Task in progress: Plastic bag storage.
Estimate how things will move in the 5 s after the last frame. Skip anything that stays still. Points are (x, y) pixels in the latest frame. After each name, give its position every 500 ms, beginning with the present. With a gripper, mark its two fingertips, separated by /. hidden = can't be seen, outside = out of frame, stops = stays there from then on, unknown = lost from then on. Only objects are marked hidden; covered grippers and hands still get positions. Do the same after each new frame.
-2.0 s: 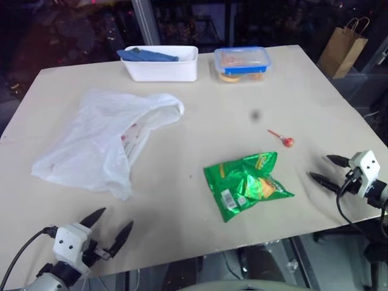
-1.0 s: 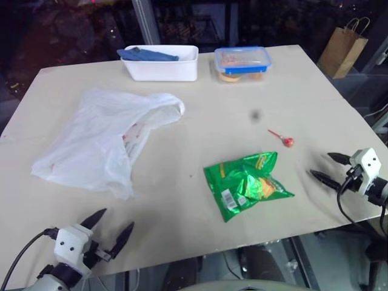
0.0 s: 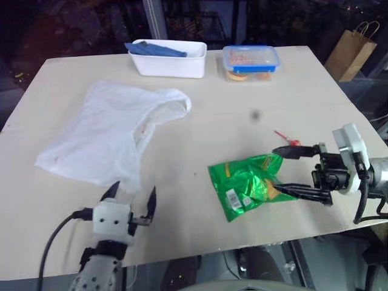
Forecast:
white plastic bag: (110, 133) (112, 130) (118, 113) (175, 92) (181, 112) (172, 112) stops
green chip packet: (248, 185) (249, 185) (252, 183) (253, 186) (250, 183) (235, 177) (227, 170) (227, 170) (219, 170) (221, 169) (211, 147)
left gripper: (119, 181)/(155, 186) (122, 178)/(130, 178) (153, 118)/(157, 117) (224, 116)/(227, 118) (170, 134)/(173, 135) (150, 136)/(152, 138) (152, 138)/(155, 139) (154, 139)/(156, 141) (158, 140)/(159, 141) (158, 141)/(160, 142) (162, 143)/(165, 144)
right gripper: (272, 151)/(272, 186) (270, 150)/(267, 184) (269, 152)/(263, 180) (281, 157)/(269, 182) (278, 173)/(271, 200) (267, 181)/(266, 183) (252, 150)/(252, 153) (262, 149)/(252, 174) (241, 158)/(238, 181) (241, 153)/(240, 161) (230, 137)/(229, 140)

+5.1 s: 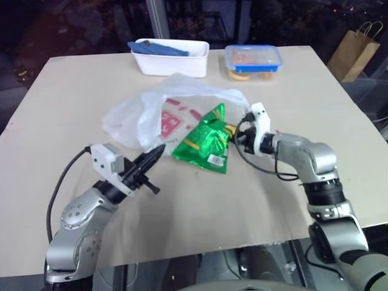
white plastic bag: (173, 113) (172, 113) (169, 109) (170, 108) (175, 110) (174, 111) (172, 110) (173, 110) (171, 108) (169, 109) (165, 102)
green chip packet: (209, 141) (210, 114) (168, 104) (166, 106) (170, 112) (168, 113) (167, 112) (170, 111) (166, 109) stops
red lollipop: (292, 140) (289, 140) (289, 139) (289, 139) (290, 139) (265, 129) (224, 119) (192, 133) (197, 131) (199, 133) hidden
left gripper: (163, 144)/(166, 145) (162, 147)/(165, 149) (170, 145)/(172, 147) (172, 143)/(174, 144) (172, 142)/(174, 143) (172, 141)/(175, 143) (174, 142)/(176, 144) (176, 142)/(178, 143) (170, 139)/(173, 140) (163, 138)/(166, 139) (139, 125)/(142, 126)
right gripper: (227, 133)/(226, 136) (227, 105)/(227, 110) (176, 97)/(175, 101) (224, 105)/(214, 117) (284, 129)/(269, 142) (271, 127)/(259, 137) (226, 110)/(221, 120) (192, 95)/(184, 115) (243, 112)/(228, 127) (234, 85)/(218, 95) (232, 83)/(221, 91)

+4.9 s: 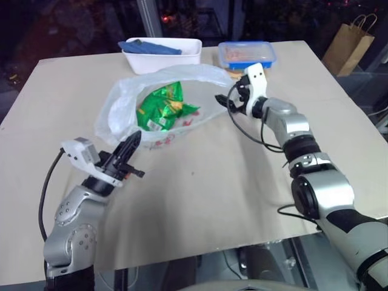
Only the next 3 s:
white plastic bag: (162, 104) (177, 94) (197, 94) (213, 104) (231, 125) (241, 133) (245, 139)
green chip packet: (164, 108) (176, 106) (203, 112) (222, 122) (238, 126) (239, 126) (242, 127)
left gripper: (139, 130)/(141, 132) (141, 103)/(144, 104) (131, 79)/(142, 82) (119, 75)/(138, 78) (109, 99)/(130, 104) (116, 116)/(138, 121) (113, 172)/(136, 180)
right gripper: (228, 87)/(215, 96) (247, 69)/(246, 72) (278, 61)/(274, 74) (296, 67)/(290, 92) (317, 97)/(316, 121) (321, 97)/(321, 114) (346, 122)/(335, 126)

